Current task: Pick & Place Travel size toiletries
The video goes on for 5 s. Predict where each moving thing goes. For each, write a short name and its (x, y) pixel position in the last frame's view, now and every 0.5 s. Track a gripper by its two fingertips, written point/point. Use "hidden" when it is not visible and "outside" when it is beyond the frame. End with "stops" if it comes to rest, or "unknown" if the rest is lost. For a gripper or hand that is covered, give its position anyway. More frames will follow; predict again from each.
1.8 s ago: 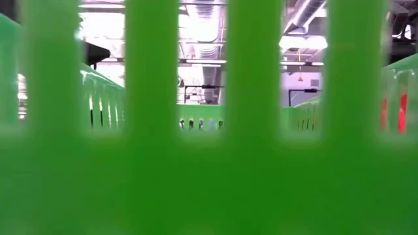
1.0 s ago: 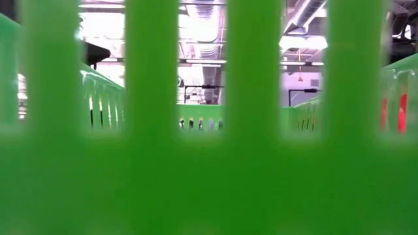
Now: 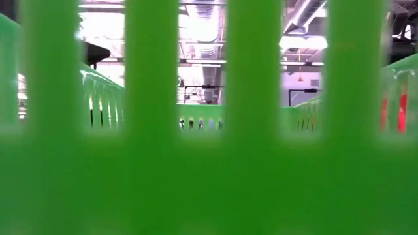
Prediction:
robot's left gripper: (112, 56)/(112, 56) (104, 2)/(104, 2) (108, 29)/(108, 29) outside outside outside outside outside outside (227, 31)/(227, 30) (220, 35)/(222, 32)
robot's right gripper: (322, 64)/(322, 64) (322, 64)/(322, 64) (322, 64)/(322, 64) (322, 37)/(322, 37) outside outside (312, 17)/(312, 17) (306, 36)/(306, 36) (298, 66)/(298, 66) (290, 108)/(290, 108) (283, 127)/(280, 126)

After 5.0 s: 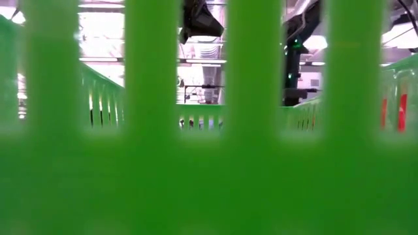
green plastic basket: (209, 131) (209, 131) (209, 131) (209, 131) (209, 131) (207, 122) stops
red plastic basket: (395, 131) (395, 131) (395, 131) (395, 131) (395, 131) (388, 148) (385, 153) stops
robot's left gripper: (220, 35)/(222, 32) (218, 38)/(220, 35) (227, 42)/(228, 39) (262, 81)/(264, 79) (275, 102)/(275, 102) (268, 118)/(268, 118) (273, 90)/(273, 90) (235, 30)/(235, 30) (199, 11)/(199, 11) (188, 2)/(188, 2) outside
robot's right gripper: (283, 127)/(280, 126) (289, 131)/(291, 131) (295, 119)/(299, 122) (297, 67)/(299, 69) (316, 37)/(317, 38) (312, 30)/(312, 30) (311, 33)/(311, 33) (293, 110)/(293, 110) (282, 126)/(282, 126) (276, 130)/(276, 130) (271, 124)/(271, 124)

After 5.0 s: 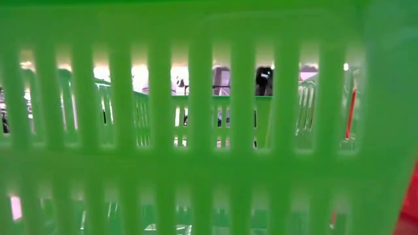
robot's right gripper: (271, 124)/(271, 124) (280, 97)/(280, 97) (282, 112)/(282, 112) (286, 126)/(286, 126) (329, 131)/(329, 131) (317, 131)/(317, 131) (321, 138)/(321, 138) (304, 140)/(304, 140) (303, 137)/(303, 137) (300, 133)/(300, 133) (305, 140)/(305, 140)

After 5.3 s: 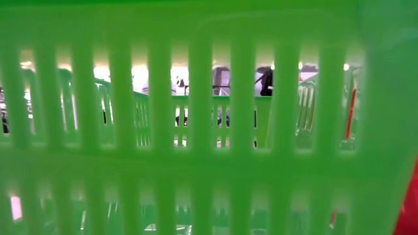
green plastic basket: (206, 119) (206, 119) (206, 119) (206, 119) (206, 119) (208, 122) (210, 128) stops
robot's left gripper: outside outside outside (203, 25)/(203, 25) (267, 72)/(267, 72) (276, 110)/(276, 110) (268, 109)/(268, 109) (247, 63)/(247, 63) (227, 43)/(227, 43) (219, 6)/(219, 6) outside
robot's right gripper: (306, 140)/(306, 140) (297, 136)/(297, 136) (258, 110)/(258, 110) (260, 73)/(260, 73) (288, 12)/(288, 12) outside outside outside outside outside outside

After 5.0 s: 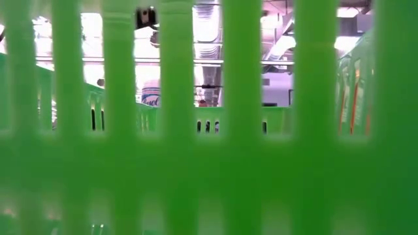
green plastic basket: (210, 128) (210, 128) (210, 128) (210, 128) (210, 128) (210, 128) (197, 131) (118, 126) (55, 121) stops
red plastic basket: (385, 153) (385, 153) (385, 153) (385, 153) (385, 153) (385, 153) (371, 148) (312, 131) (265, 117) stops
robot's right gripper: outside (370, 36)/(370, 36) (364, 102)/(364, 102) (346, 98)/(346, 98) (351, 93)/(351, 93) (381, 115)/(381, 115) (323, 145)/(323, 145) (232, 126)/(232, 126) (211, 93)/(211, 93) (358, 82)/(358, 82) outside

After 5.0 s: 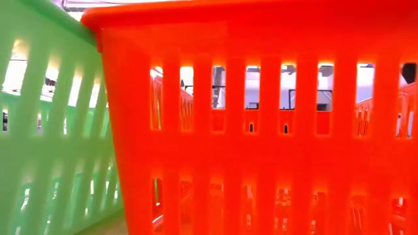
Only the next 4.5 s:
green plastic basket: (55, 121) (21, 134) hidden hidden hidden hidden hidden hidden hidden hidden
red plastic basket: (265, 117) (229, 119) (108, 119) (84, 120) stops
robot's left gripper: outside outside outside outside outside (274, 21)/(275, 21) (278, 75)/(278, 75) (264, 114)/(266, 114) (263, 115)/(271, 113) (255, 129)/(265, 127)
robot's right gripper: outside (390, 149)/(390, 149) (249, 126)/(249, 126) (234, 81)/(234, 81) outside (353, 23)/(353, 23) (349, 36)/(349, 36) (328, 42)/(328, 42) (310, 40)/(310, 40) (297, 44)/(297, 44)

